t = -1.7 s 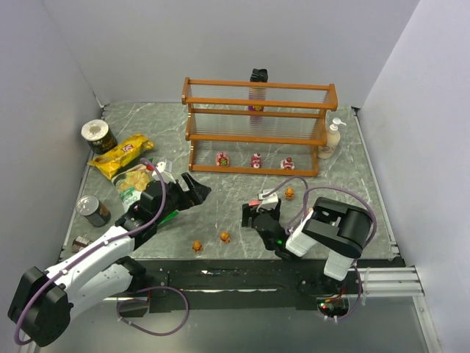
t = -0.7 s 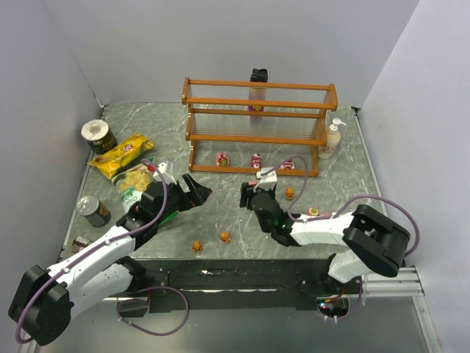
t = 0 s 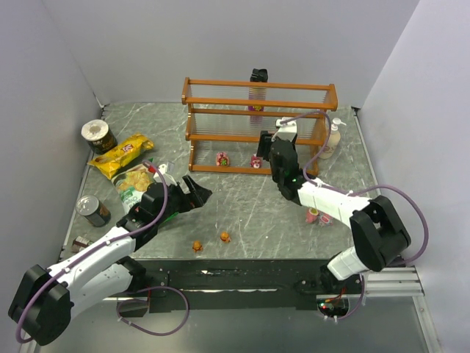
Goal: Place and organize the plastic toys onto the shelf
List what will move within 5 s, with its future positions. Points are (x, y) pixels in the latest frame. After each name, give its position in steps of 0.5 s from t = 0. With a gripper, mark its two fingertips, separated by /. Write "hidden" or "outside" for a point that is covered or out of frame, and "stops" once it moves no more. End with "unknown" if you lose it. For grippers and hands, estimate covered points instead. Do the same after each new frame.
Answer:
robot's right gripper: (263, 139)/(280, 140) (271, 137)/(287, 138) (278, 132)/(294, 133) (283, 130)/(294, 131) (282, 131)/(294, 132) (278, 133)/(292, 134) (276, 134)/(296, 136) (271, 137)/(293, 139) (282, 138)/(282, 138) (290, 136)/(290, 136) (291, 132)/(291, 132)

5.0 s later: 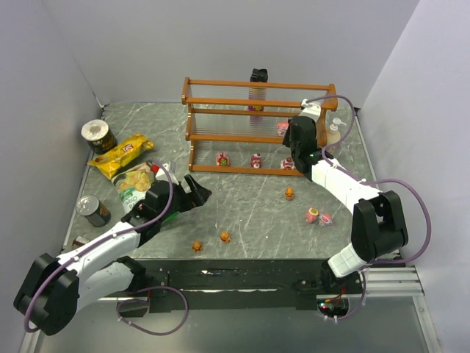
pink toy with yellow top: (312, 215) (312, 215) (312, 215) (312, 215) (312, 215) (312, 215) (304, 213) (273, 212) (260, 207) (253, 204) (253, 204)
robot's right gripper: (292, 132)/(292, 132) (293, 131)/(293, 131) (283, 142)/(292, 143) (291, 179)/(309, 186) (303, 200)/(320, 210) (303, 206)/(320, 216) (304, 209)/(311, 213) (270, 208)/(279, 211) (250, 201)/(259, 204) (242, 196)/(262, 200) (262, 202)/(262, 202)

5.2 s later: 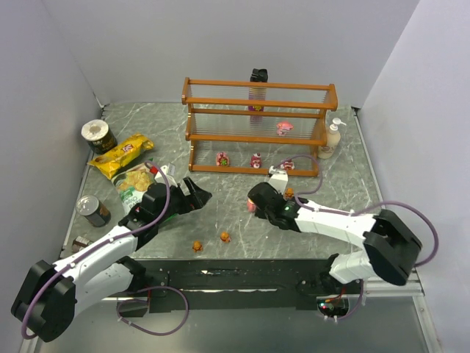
robot's right gripper: (261, 207)/(261, 207) (252, 210)/(252, 210) (251, 210)/(251, 210) (247, 220)/(266, 218) (238, 210)/(257, 204) (241, 205)/(261, 199) (240, 207)/(258, 197) (241, 206)/(257, 197) stops

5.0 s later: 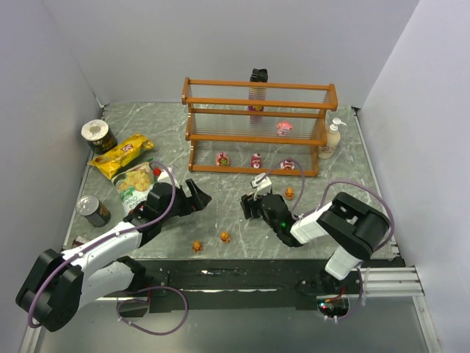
pink toy with yellow top: (253, 197) (247, 167) hidden hidden hidden hidden hidden hidden hidden hidden (253, 126)
robot's right gripper: (241, 201)/(255, 194) (233, 171)/(249, 165) (232, 149)/(249, 146) (239, 141)/(256, 138) (245, 134)/(262, 132) (245, 129)/(261, 128) (245, 127)/(261, 126) (245, 126)/(261, 125) (241, 129)/(262, 126) (239, 129)/(262, 126) (248, 133)/(272, 131)

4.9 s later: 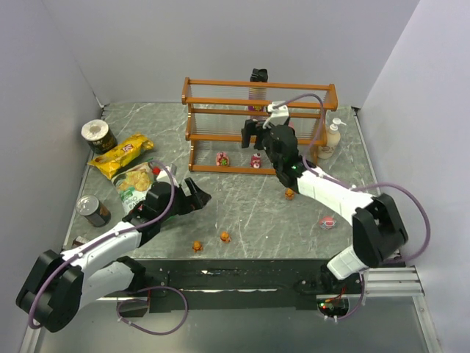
pink and lilac toy: (327, 222) (326, 222) (324, 222) (322, 221) (317, 221) (309, 220) (287, 219) (252, 215) (246, 213) (244, 213) hidden
robot's left gripper: (191, 201)/(209, 196) (191, 196)/(208, 192) (191, 196)/(208, 192) (191, 197)/(208, 193) (191, 197)/(208, 193) (190, 197)/(207, 192) (190, 197)/(207, 192) (189, 197)/(207, 192) (189, 198)/(207, 193) (187, 197)/(205, 192) (181, 193)/(199, 192)
robot's right gripper: (244, 129)/(267, 127) (306, 157)/(329, 168) (329, 197)/(343, 217) (320, 205)/(330, 225) (315, 204)/(322, 221) (307, 212)/(314, 224) (286, 213)/(293, 222) (246, 208)/(255, 214) (238, 204)/(250, 209) (239, 199)/(258, 202) (233, 202)/(255, 194)

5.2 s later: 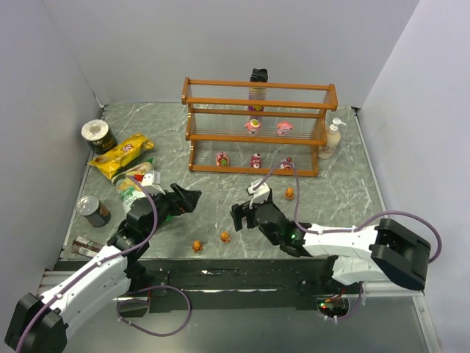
robot's left gripper: (181, 192)/(199, 191) (180, 192)/(198, 190) (180, 193)/(198, 191) (180, 194)/(198, 192) (179, 194)/(197, 192) (173, 195)/(191, 190) stops
robot's right gripper: (232, 211)/(253, 200) (232, 212)/(254, 204) (232, 213)/(253, 207) (231, 213)/(251, 207) (234, 210)/(250, 207) (227, 187)/(243, 184) (206, 130)/(223, 127) (202, 127)/(218, 123) (206, 125)/(222, 122) stops

